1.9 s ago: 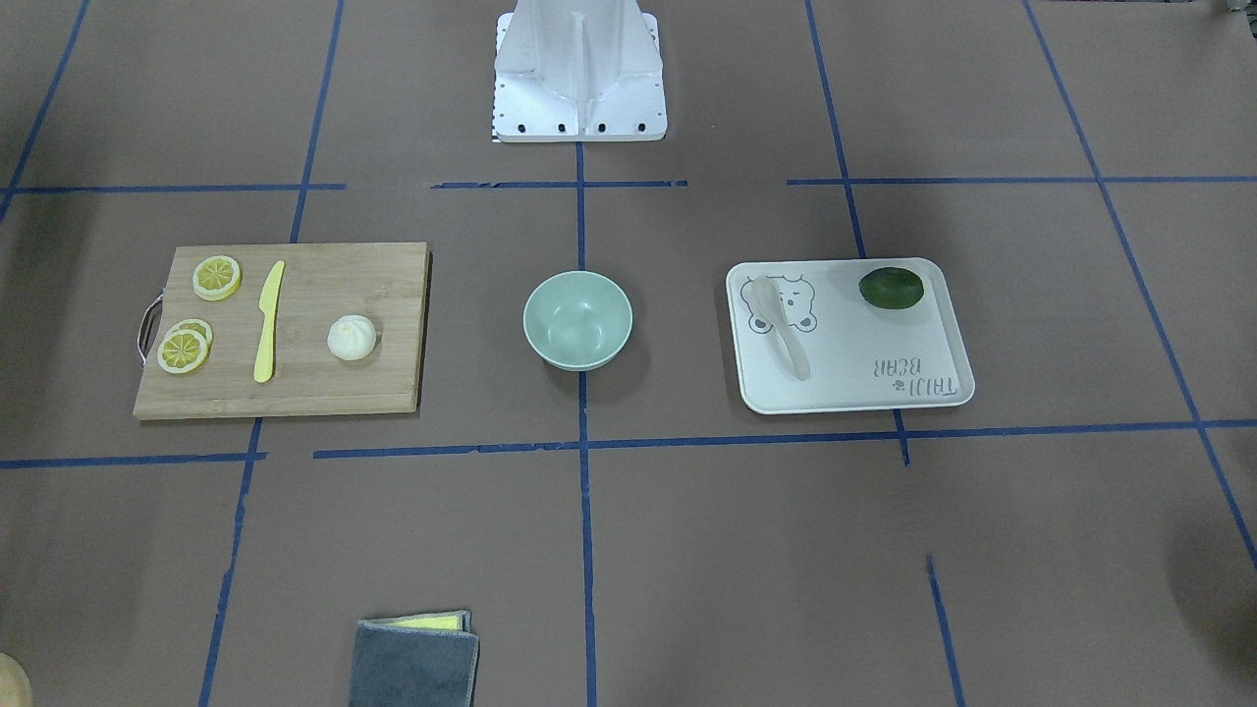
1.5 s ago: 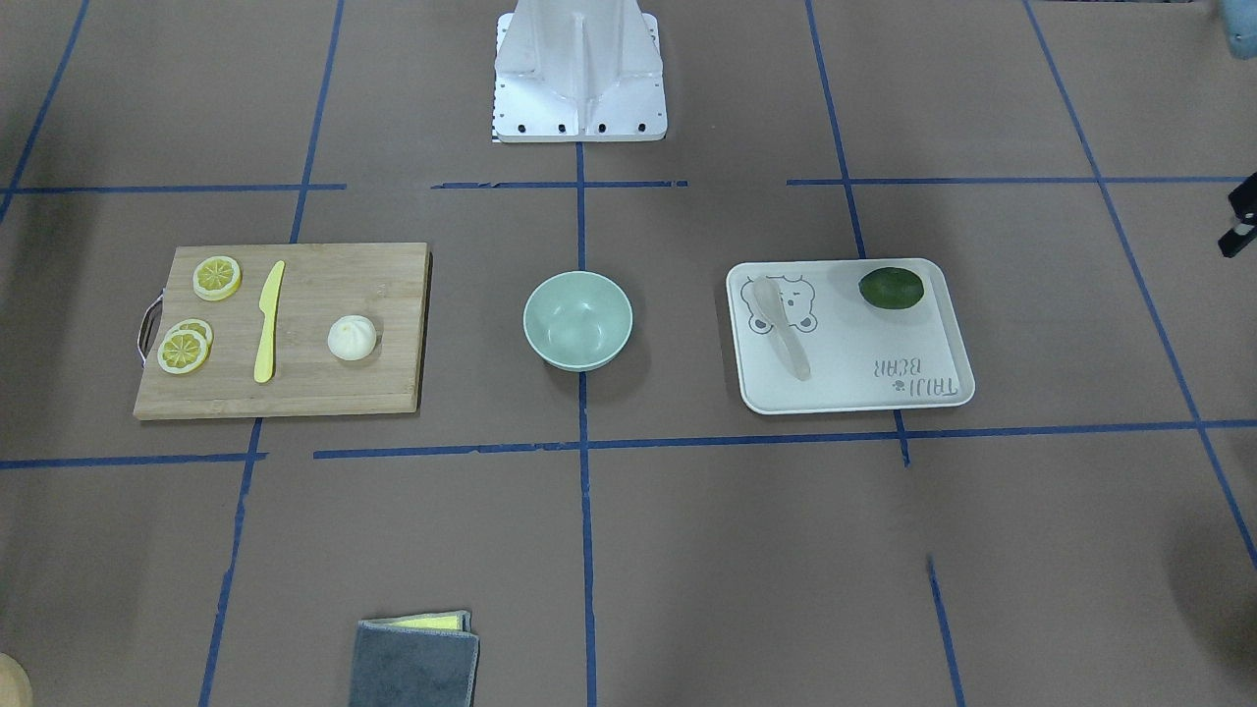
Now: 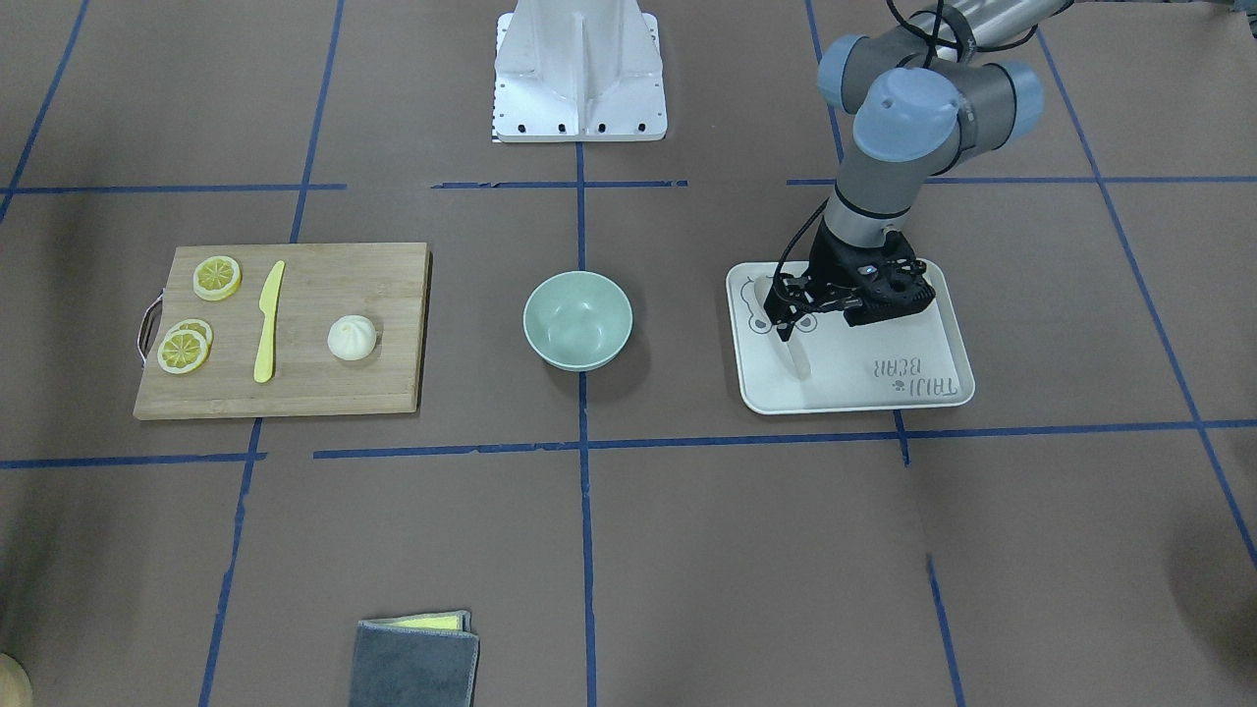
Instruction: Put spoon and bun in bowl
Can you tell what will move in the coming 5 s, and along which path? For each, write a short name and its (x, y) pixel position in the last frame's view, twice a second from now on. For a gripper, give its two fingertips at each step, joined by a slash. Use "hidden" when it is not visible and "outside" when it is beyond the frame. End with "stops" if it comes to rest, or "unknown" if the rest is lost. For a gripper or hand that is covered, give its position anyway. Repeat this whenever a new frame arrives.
white spoon: (780, 324) (780, 324) (782, 324) (791, 324) (800, 324) (787, 325) (762, 326) (729, 327) (694, 328) (672, 329) (648, 333)
robot's left gripper: (847, 323)/(785, 336) (826, 335)/(771, 348) (816, 340)/(767, 350) (796, 345)/(776, 349) (799, 345)/(788, 347) (825, 346)/(813, 349) (779, 345)/(766, 347) (730, 352)/(717, 355) (701, 358)/(689, 362) (693, 359)/(681, 362) (647, 371)/(635, 374)
robot's right gripper: outside outside outside outside outside (107, 287)/(24, 296) (248, 303)/(170, 310) (336, 321)/(262, 326) (380, 331)/(309, 336) (382, 338)/(323, 342) (359, 342)/(348, 342)

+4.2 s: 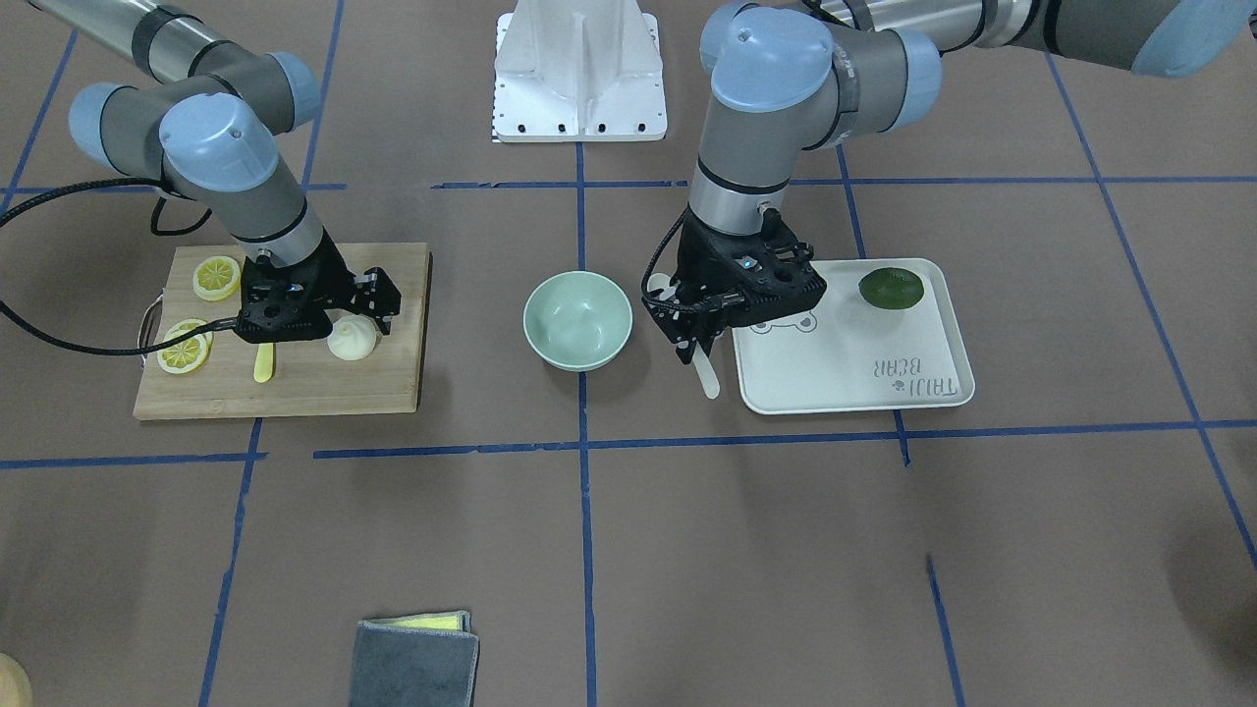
white spoon: (680, 328) (664, 330) (636, 335) (609, 339) (587, 342) stops
white round bun: (352, 338) (351, 338) (345, 335) (340, 333) (344, 331) (378, 326) (413, 321) (460, 316) (535, 311) (563, 315) (560, 324)
robot's left gripper: (698, 358)/(685, 362) (680, 362)/(668, 365) (628, 371)/(615, 375) (602, 369)/(590, 373) (602, 361)/(590, 364) (628, 332)/(573, 344) (689, 317)/(615, 329) (824, 329)/(742, 335) (941, 347)/(850, 351) (993, 353)/(897, 356) (1085, 356)/(981, 355)
robot's right gripper: (386, 335)/(316, 339) (373, 341)/(335, 343) (356, 340)/(346, 340) (339, 331)/(331, 331) (339, 331)/(332, 332) (344, 331)/(337, 332) (380, 326)/(373, 326) (477, 313)/(470, 314) (560, 310)/(554, 310) (584, 305)/(558, 308) (615, 291)/(546, 300)

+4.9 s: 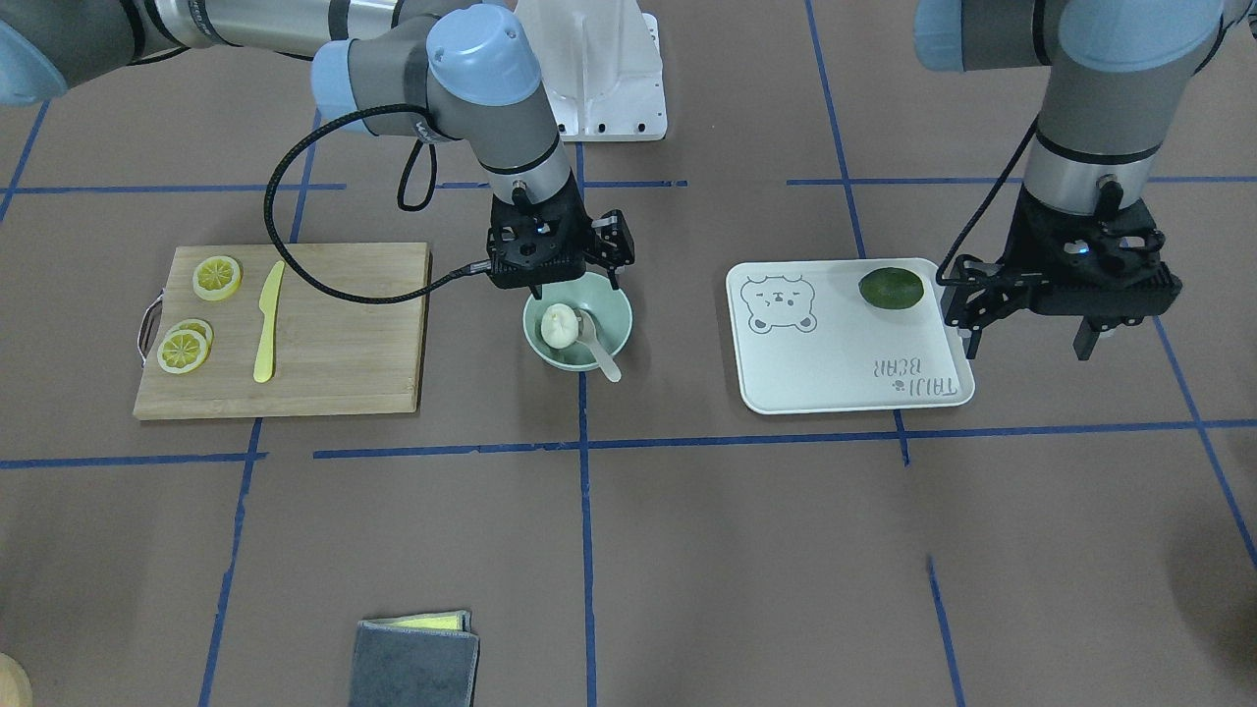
robot's left gripper: (1073, 356)/(970, 355) (1213, 354)/(1100, 346) outside/(1247, 309) outside outside outside outside outside stops
robot's right gripper: (612, 293)/(548, 301) (593, 289)/(516, 297) (446, 283)/(359, 291) (167, 299)/(68, 317) outside outside outside outside outside outside outside

